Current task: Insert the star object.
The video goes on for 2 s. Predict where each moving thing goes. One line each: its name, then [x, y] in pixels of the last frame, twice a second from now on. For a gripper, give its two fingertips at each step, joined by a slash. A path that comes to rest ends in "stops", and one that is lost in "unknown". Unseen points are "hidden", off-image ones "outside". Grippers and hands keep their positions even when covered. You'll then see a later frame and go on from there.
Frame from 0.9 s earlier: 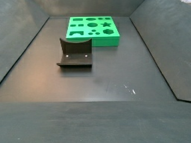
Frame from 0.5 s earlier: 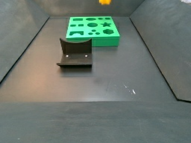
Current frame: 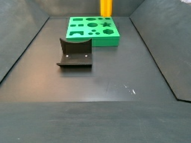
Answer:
yellow star-shaped peg: [106, 8] [107, 11] [107, 13] [107, 14] [107, 16]
robot gripper: outside outside outside [102, 6]/[113, 5] [102, 10]/[113, 9]

